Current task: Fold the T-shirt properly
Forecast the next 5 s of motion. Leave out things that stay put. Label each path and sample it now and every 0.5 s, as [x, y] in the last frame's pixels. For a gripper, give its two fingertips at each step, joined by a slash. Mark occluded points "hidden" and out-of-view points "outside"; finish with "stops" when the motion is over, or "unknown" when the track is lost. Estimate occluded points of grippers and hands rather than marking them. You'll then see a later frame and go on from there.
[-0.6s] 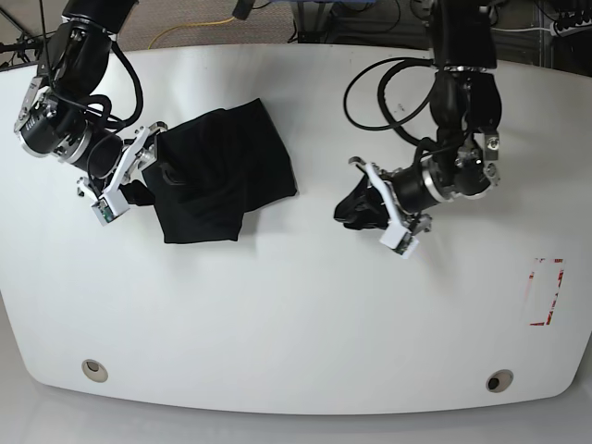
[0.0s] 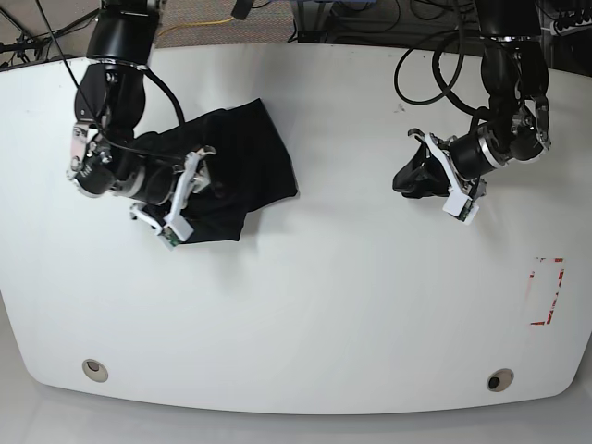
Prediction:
black T-shirt: [220, 171] [221, 172] [222, 173] [222, 173] [222, 172] [233, 175] [252, 180] [302, 182] [312, 182] stops
robot's left gripper: [406, 201]/[399, 196] [419, 208]/[412, 203] [350, 189]/[343, 182] [244, 155]/[238, 146] [222, 135]/[218, 125] [266, 165]/[262, 156] [316, 206]/[312, 198] [354, 249]/[349, 241] [361, 258]/[355, 249] [324, 225]/[300, 210] [326, 194]/[302, 180]
robot's right gripper: [226, 196]/[200, 214] [271, 173]/[245, 194] [177, 179]/[164, 187] [147, 217]/[141, 220] [182, 236]/[176, 239] [181, 219]/[176, 221] [194, 180]/[188, 184] [276, 148]/[270, 154] [287, 159]/[282, 165] [208, 187]/[202, 192] [192, 181]/[185, 185]

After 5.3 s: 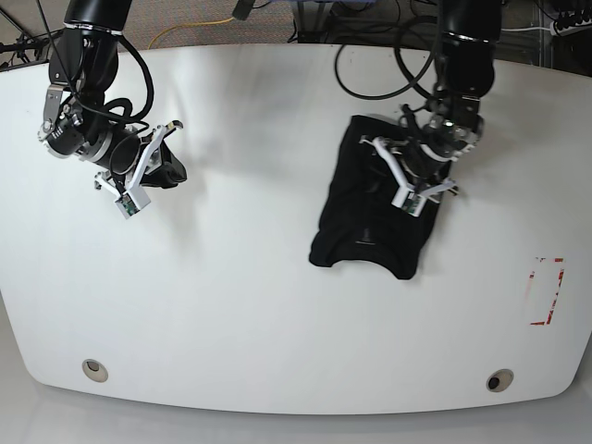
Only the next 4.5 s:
black T-shirt: [381, 197] [510, 181] [566, 177] stops
robot's left gripper: [407, 208]/[383, 196] [547, 189]/[525, 181] outside/[584, 201] [550, 255]/[523, 246] [494, 211]/[466, 207] [456, 90]/[426, 84] outside outside [422, 3]/[404, 2] [432, 13]/[414, 12]
robot's right gripper: [184, 182]/[177, 186] [185, 183]/[178, 187] [186, 188]/[180, 192] [165, 211]/[158, 214] [164, 202]/[157, 204] [161, 100]/[154, 101] [185, 4]/[179, 5] outside outside [224, 10]/[218, 10]

